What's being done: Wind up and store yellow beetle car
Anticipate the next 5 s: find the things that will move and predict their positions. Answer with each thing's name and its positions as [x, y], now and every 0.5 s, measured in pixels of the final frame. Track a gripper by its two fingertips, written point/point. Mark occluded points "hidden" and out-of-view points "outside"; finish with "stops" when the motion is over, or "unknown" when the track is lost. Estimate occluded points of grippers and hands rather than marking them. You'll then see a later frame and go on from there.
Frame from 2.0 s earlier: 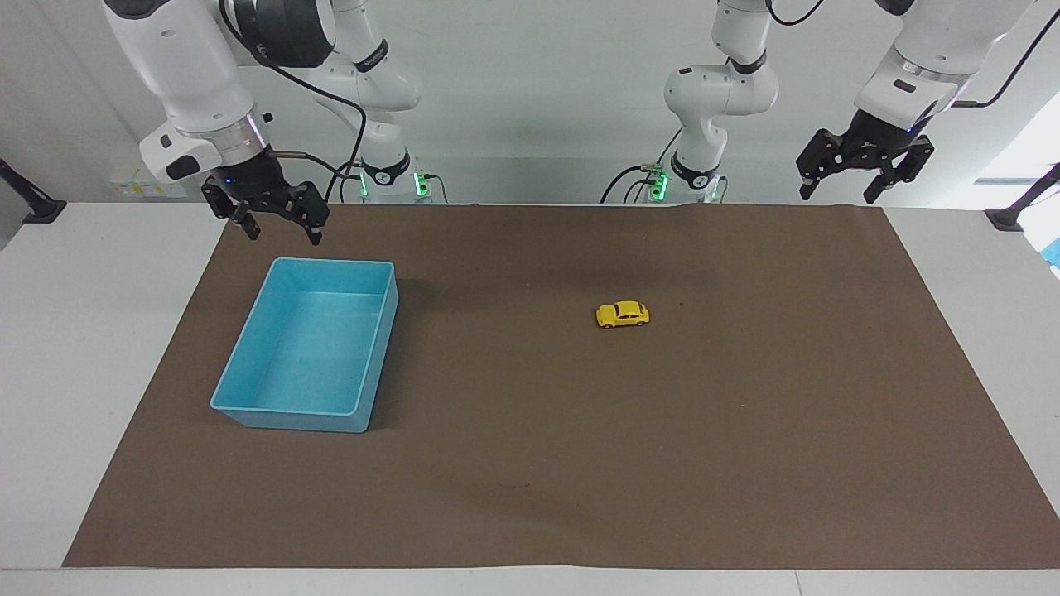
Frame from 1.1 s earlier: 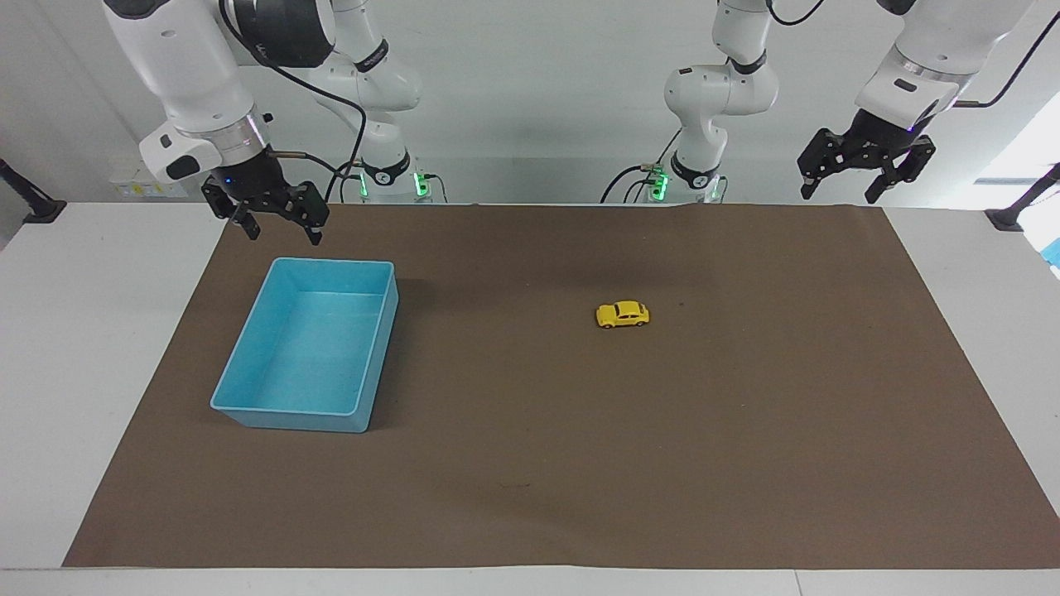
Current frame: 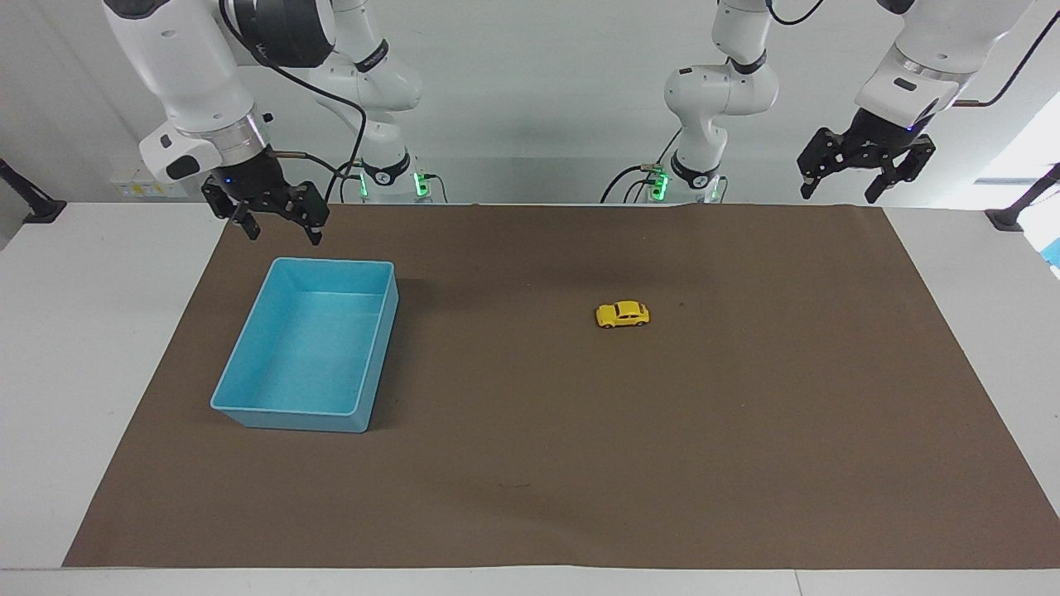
robot's left gripper: [810, 192]/[871, 195] [810, 192]/[871, 195] [810, 192]/[871, 195] [810, 192]/[871, 195] [810, 194]/[869, 195] [808, 204]/[860, 195] [805, 219]/[840, 193] [799, 242]/[804, 201] [763, 265]/[749, 222] [714, 288]/[693, 248] [665, 309]/[645, 273]

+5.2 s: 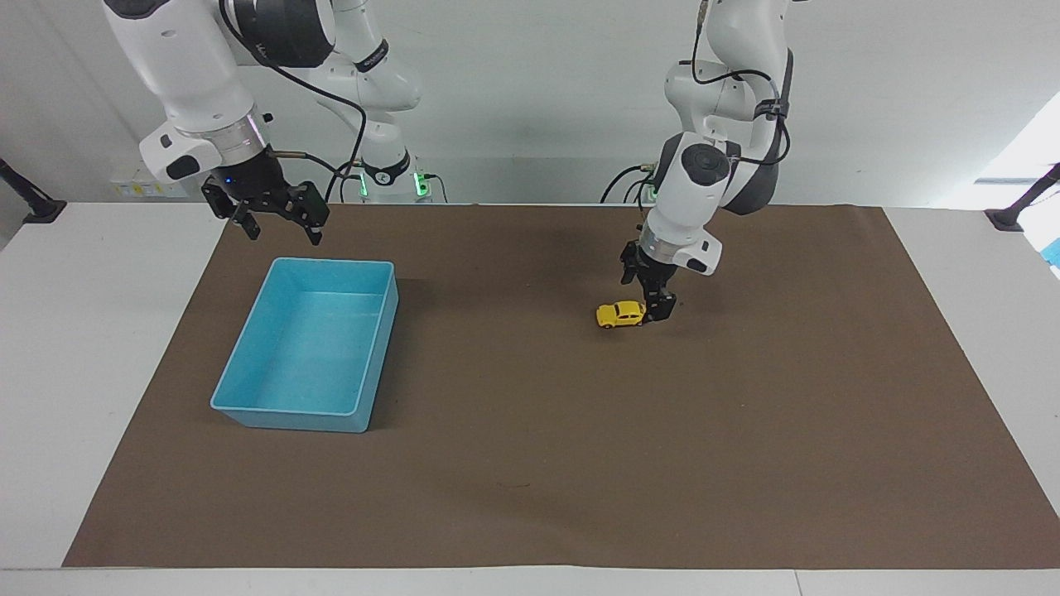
yellow beetle toy car: [623, 315] [623, 315] [621, 311] [623, 310] [654, 308] [675, 307] [668, 309] [622, 317] [461, 346] [424, 354] [424, 354]
robot's left gripper: [647, 321]/[627, 286] [626, 326]/[608, 293] [623, 323]/[610, 300] [624, 320]/[615, 304] [656, 319]/[646, 303] [687, 319]/[677, 302] [697, 329]/[680, 303] [705, 328]/[682, 291] [707, 332]/[684, 294] [712, 337]/[692, 298] [718, 339]/[704, 299]

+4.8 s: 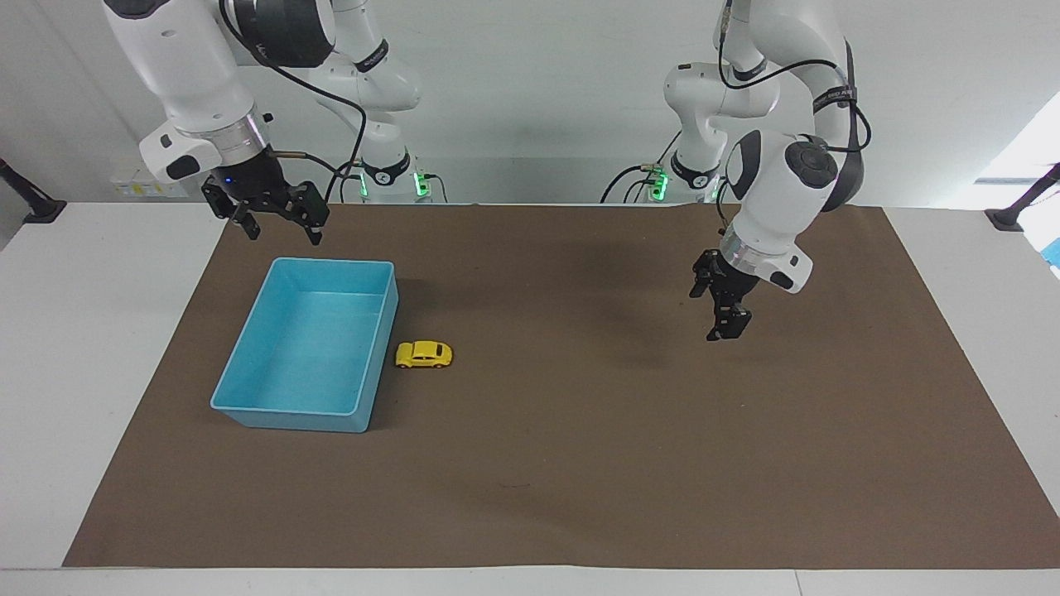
robot's left gripper: [714, 339]/[696, 299] [724, 336]/[717, 297] [739, 328]/[750, 294] [746, 314]/[779, 292] [752, 294]/[800, 287] [766, 269]/[820, 271] [784, 238]/[842, 242] [797, 211]/[857, 215] [801, 196]/[862, 200] stops
robot's right gripper: [257, 234]/[314, 239] [258, 234]/[315, 239] [269, 234]/[326, 239] [310, 245]/[361, 258] [348, 254]/[387, 279] [379, 271]/[400, 307] [405, 292]/[411, 331] [423, 314]/[424, 353] [423, 326]/[426, 363] [425, 333]/[426, 362] [428, 337]/[430, 355]

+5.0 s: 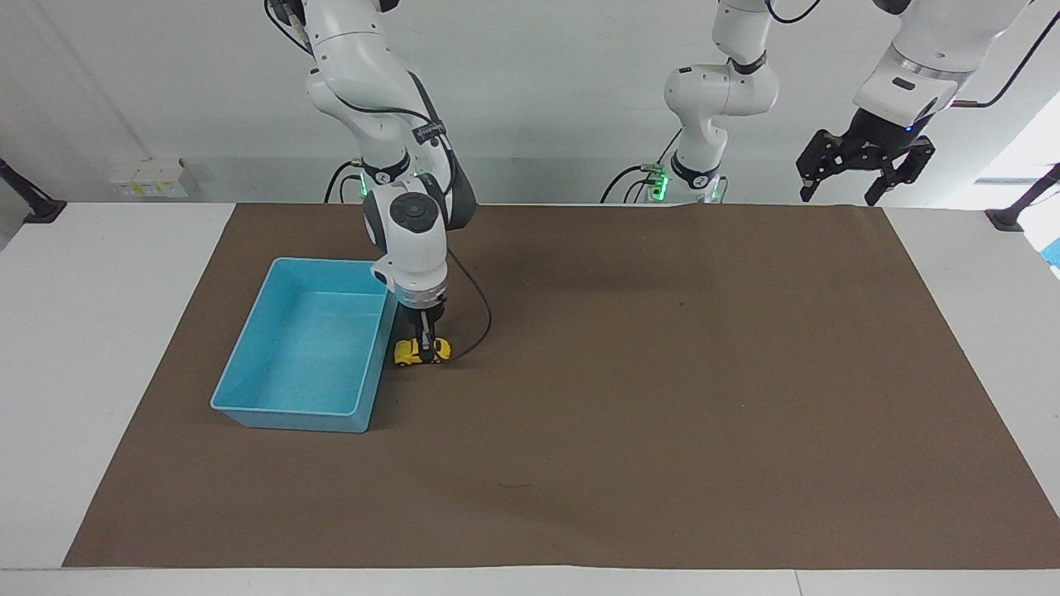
yellow beetle toy car: [422, 351] [424, 335] [424, 312] [393, 318] [358, 325] [343, 327] [310, 329] [319, 330] [330, 333] stops
robot's right gripper: [428, 337]/[429, 355] [428, 321]/[430, 340] [429, 300]/[432, 318] [396, 305]/[403, 322] [355, 311]/[366, 327] [306, 313]/[323, 323] [306, 317]/[327, 322] [317, 319]/[337, 322] [322, 323]/[342, 324] [315, 325]/[348, 324] [286, 316]/[334, 315]

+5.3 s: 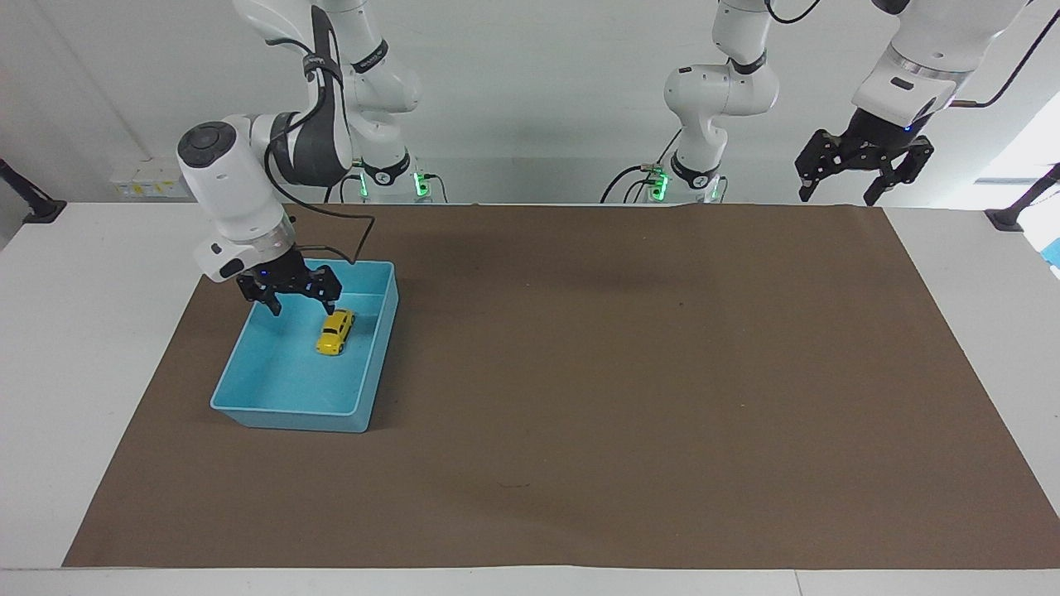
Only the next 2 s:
robot's right gripper: [270, 303]/[321, 306] [264, 273]/[316, 279] [274, 253]/[328, 258] [256, 233]/[311, 238] [253, 237]/[309, 241]

